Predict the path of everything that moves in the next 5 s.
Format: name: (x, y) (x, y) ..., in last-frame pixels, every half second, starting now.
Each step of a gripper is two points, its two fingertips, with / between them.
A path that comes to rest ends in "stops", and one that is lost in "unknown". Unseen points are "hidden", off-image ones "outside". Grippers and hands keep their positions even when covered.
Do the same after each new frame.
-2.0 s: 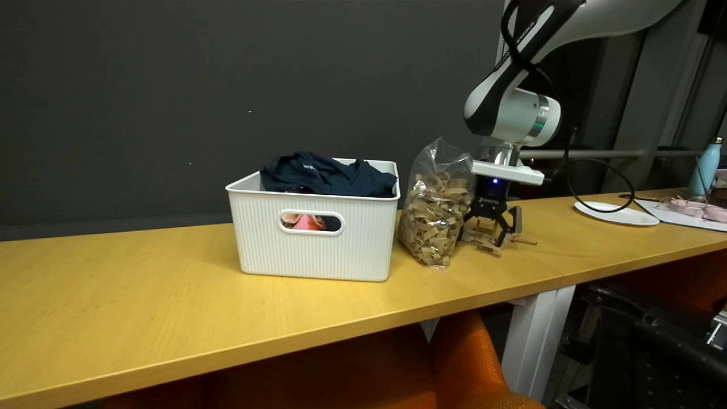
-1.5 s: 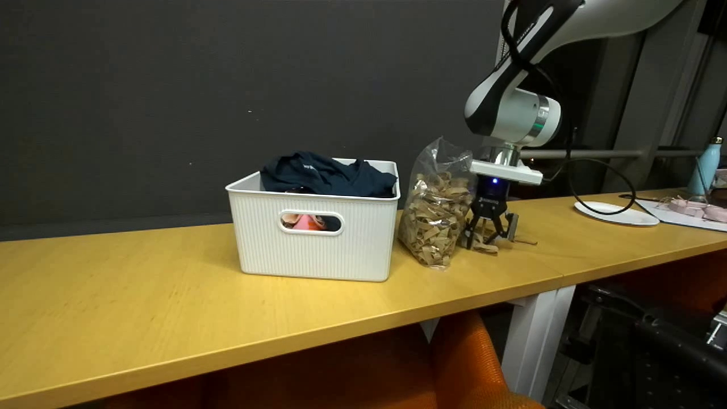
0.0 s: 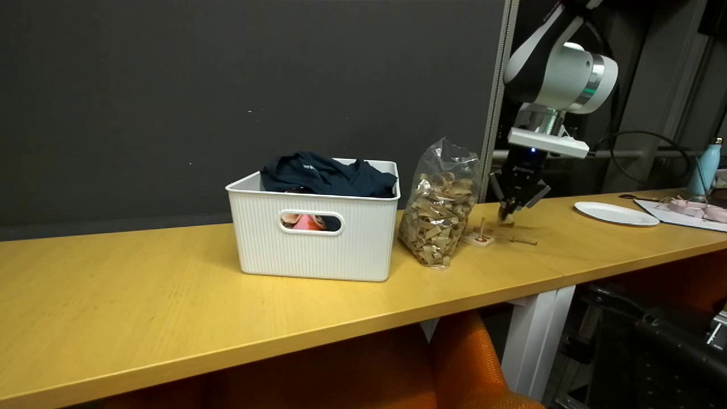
small wooden block: (507, 219) (505, 181) (497, 146) (472, 136) (458, 148) (449, 168) (447, 177) stops
gripper: (508, 220)/(505, 220) (508, 177)/(506, 176) (499, 142)/(497, 141) (473, 133)/(471, 133) (457, 148)/(455, 148) (448, 161)/(442, 160) (456, 164)/(429, 160) (490, 147)/(451, 138) (552, 145)/(512, 137) (569, 182)/(528, 177) (527, 209)/(490, 205)

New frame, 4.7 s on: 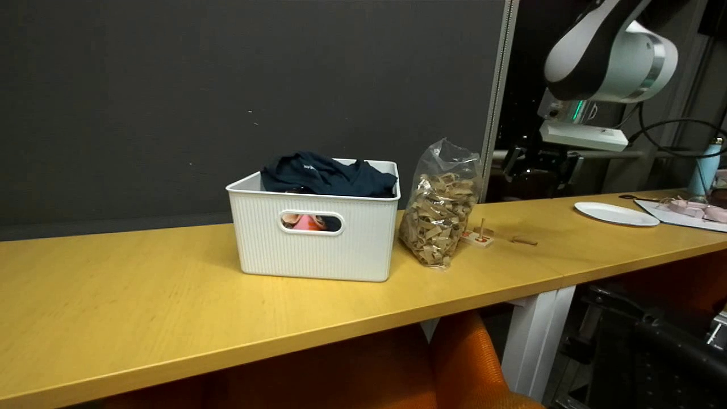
gripper: (549, 196)/(510, 192) (516, 219)/(480, 214) (506, 223)/(472, 219) (496, 225)/(462, 221) (489, 230)/(458, 226) (478, 233)/(466, 231) (475, 233)/(475, 233) (483, 234)/(469, 233) (489, 233)/(457, 230) (492, 235)/(458, 232) (499, 228)/(465, 225)

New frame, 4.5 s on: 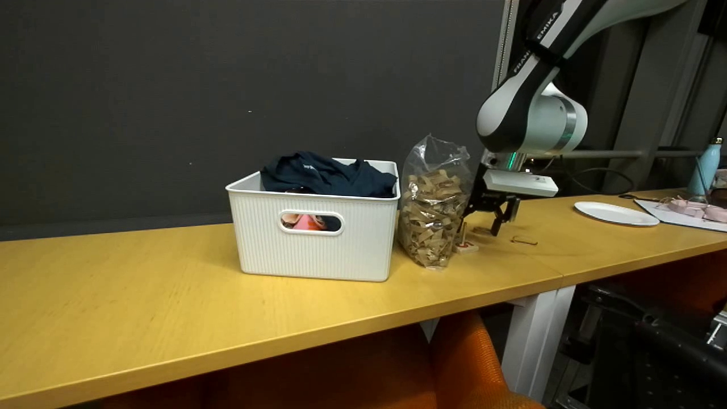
wooden peg board with numbers: (452, 233) (452, 233) (452, 233) (452, 233) (451, 233) (451, 231) (471, 229) (499, 227) (527, 225) (545, 230) (548, 234)
gripper: (492, 235)/(458, 232) (499, 228)/(465, 226) (494, 228)/(461, 226) (481, 233)/(455, 232) (467, 234)/(460, 234) (464, 232)/(461, 232) (479, 220)/(476, 220) (518, 217)/(514, 217) (551, 220)/(547, 219) (572, 227)/(569, 227) (576, 234)/(561, 232)

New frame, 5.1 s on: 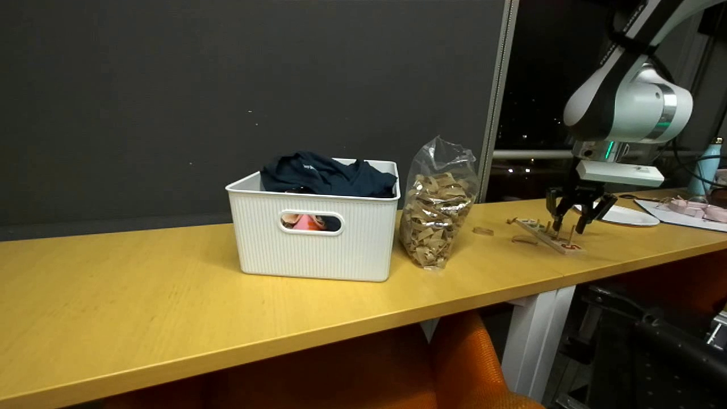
thin flat wooden piece: (524, 241) (524, 241) (524, 241) (524, 241) (523, 241) (516, 238) (503, 229) (495, 227) (495, 230) stops
gripper: (578, 232)/(557, 230) (553, 215)/(517, 210) (530, 223)/(496, 218) (541, 237)/(507, 233) (531, 243)/(509, 241) (516, 238)/(514, 238) (502, 227)/(501, 227) (494, 224)/(493, 223) (498, 229)/(482, 227) (501, 233)/(478, 230) (493, 234)/(488, 233)

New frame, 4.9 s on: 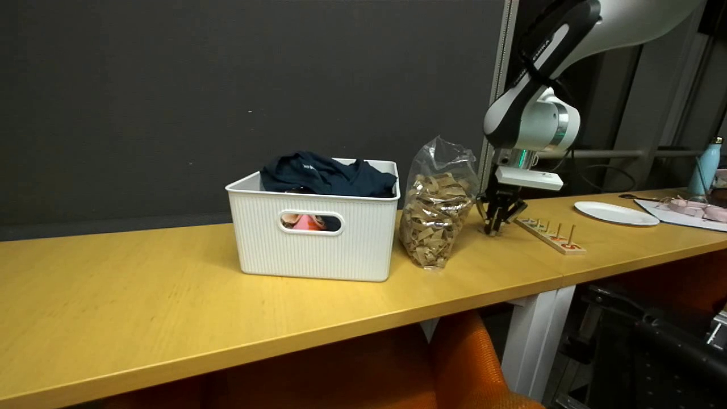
thin flat wooden piece: (492, 233) (488, 230) (483, 211) (475, 202) hidden hidden hidden hidden hidden hidden (479, 208)
rounded flat wooden piece: (486, 231) (484, 228) (481, 209) (473, 201) hidden hidden hidden hidden hidden hidden (477, 207)
gripper: (495, 234)/(487, 233) (488, 229)/(487, 229) (485, 209)/(484, 209) (473, 203)/(472, 202) (464, 215)/(464, 215) (459, 217)/(451, 217) (465, 218)/(441, 218) (471, 224)/(445, 225) (465, 226)/(456, 226) (465, 221)/(464, 221) (477, 206)/(476, 206)

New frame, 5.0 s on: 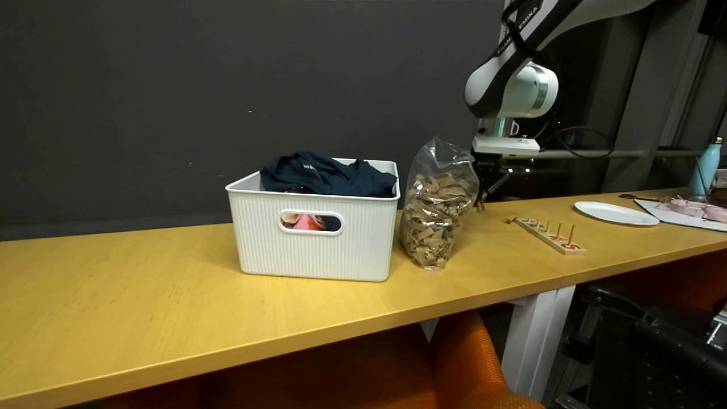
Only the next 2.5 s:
thin flat wooden piece: (479, 208) (485, 169) (466, 116) (458, 137) (450, 158) (445, 172)
rounded flat wooden piece: (477, 207) (483, 168) (463, 115) (455, 136) (447, 157) (442, 172)
gripper: (477, 206)/(476, 206) (483, 166)/(481, 166) (461, 111)/(460, 111) (442, 127)/(441, 127) (449, 153)/(447, 153) (451, 149)/(428, 151)

